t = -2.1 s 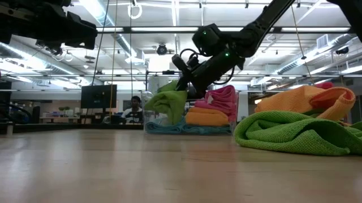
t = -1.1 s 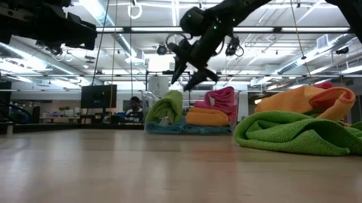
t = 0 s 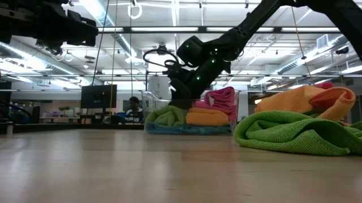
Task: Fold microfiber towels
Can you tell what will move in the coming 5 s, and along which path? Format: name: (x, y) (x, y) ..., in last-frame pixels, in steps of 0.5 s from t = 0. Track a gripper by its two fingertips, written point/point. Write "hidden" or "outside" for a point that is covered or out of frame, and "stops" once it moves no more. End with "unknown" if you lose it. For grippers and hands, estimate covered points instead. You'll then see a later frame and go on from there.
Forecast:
robot's left gripper: (97, 31)/(95, 31) (96, 35)/(94, 35) (95, 35)/(94, 35) (95, 36)/(94, 35) (96, 34)/(94, 34) (96, 35)/(93, 34) (92, 50)/(91, 50) (100, 38)/(99, 38) (100, 52)/(100, 52) (103, 57)/(102, 57) (104, 51)/(103, 51)
robot's right gripper: (165, 115)/(170, 115) (166, 91)/(171, 93) (175, 111)/(181, 111) (170, 94)/(175, 95) (165, 108)/(169, 109) (159, 90)/(164, 91) (153, 61)/(157, 65) (170, 43)/(172, 47) (198, 40)/(199, 47) (199, 43)/(201, 49) (195, 36)/(198, 43)

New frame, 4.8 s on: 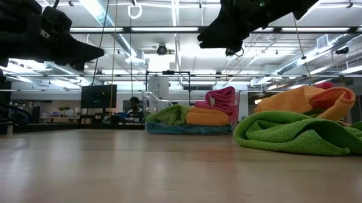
loose orange towel: (307, 105) (307, 105) (307, 105) (307, 105) (307, 105) (306, 105) (308, 107) (309, 105) (277, 87) (215, 61) (176, 45)
robot's left gripper: (104, 54)/(103, 53) (103, 51)/(103, 50) (102, 57)/(101, 56) (96, 53)/(95, 51) (95, 53)/(94, 51) (98, 43)/(97, 42) (98, 43)/(97, 42) (98, 42)/(97, 40) (98, 46)/(97, 45) (98, 48)/(97, 48) (98, 46)/(97, 44)
robot's right gripper: (198, 41)/(200, 48) (194, 32)/(196, 39) (194, 21)/(196, 31) (199, 10)/(199, 24) (226, 53)/(226, 64) (269, 91)/(269, 92) (284, 100)/(284, 102) (297, 101)/(297, 101) (262, 50)/(262, 50) outside outside

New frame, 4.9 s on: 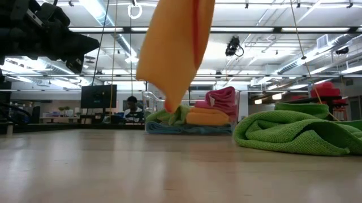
loose orange towel: (176, 44) (174, 50) (158, 64) (142, 78) (135, 84) (135, 85) (135, 85) (135, 88) (135, 94) (134, 92) (131, 82)
robot's left gripper: (99, 46)/(97, 44) (99, 38)/(97, 36) (100, 33)/(98, 30) (104, 35)/(101, 30) (114, 36)/(104, 20) (127, 37)/(120, 21) (129, 31)/(125, 20) (128, 27)/(128, 26) (131, 48)/(131, 47) (137, 27)/(137, 26) (134, 16)/(134, 14)
robot's right gripper: outside outside (158, 4)/(158, 4) (140, 25)/(140, 25) (140, 24)/(140, 24) (140, 24)/(140, 24) (141, 26)/(141, 26) (141, 27)/(142, 27) (152, 43)/(158, 50) (142, 42)/(148, 43) (138, 57)/(146, 51)

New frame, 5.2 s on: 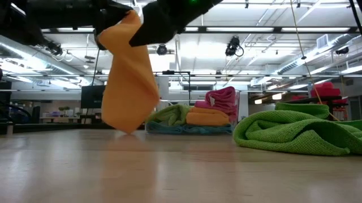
loose orange towel: (130, 77) (139, 88) (135, 98) (75, 102) (45, 114) (38, 118) (36, 118) (35, 118) (34, 113) (47, 111) (59, 124)
robot's left gripper: (132, 11)/(132, 9) outside (139, 37)/(139, 36) (44, 38)/(43, 37) outside outside outside outside outside outside outside
robot's right gripper: (133, 46)/(143, 40) (131, 39)/(141, 32) (150, 7)/(154, 17) (149, 18)/(147, 29) (126, 74)/(128, 72) (104, 93)/(107, 87) (92, 86)/(91, 79) (92, 95)/(91, 88) (119, 132)/(114, 120) (154, 151)/(141, 140) (149, 104)/(136, 96)

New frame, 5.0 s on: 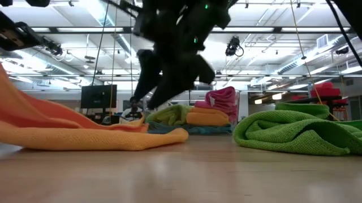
robot's right gripper: (149, 104)/(136, 96) (143, 133)/(125, 118) (138, 128)/(132, 123) (136, 123)/(134, 121) (139, 124)/(124, 109) (148, 137)/(129, 120) (139, 134)/(123, 118) (134, 131)/(120, 116) (131, 127)/(120, 117) (129, 125)/(121, 117) (146, 141)/(133, 132)

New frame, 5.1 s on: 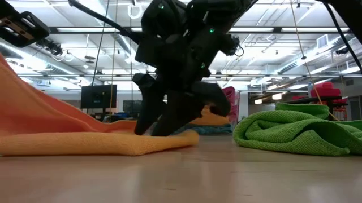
loose orange towel: (61, 123) (76, 127) (76, 127) (76, 127) (75, 126) (74, 126) (69, 122) (64, 118) stops
robot's right gripper: (153, 145)/(138, 136) (160, 114)/(144, 109) (132, 88)/(124, 83) (134, 105)/(123, 96) (131, 126)/(117, 113) (134, 128)/(121, 111) (147, 144)/(135, 122) (140, 134)/(130, 113) (140, 136)/(131, 120) (140, 133)/(135, 126) (139, 120)/(139, 120)

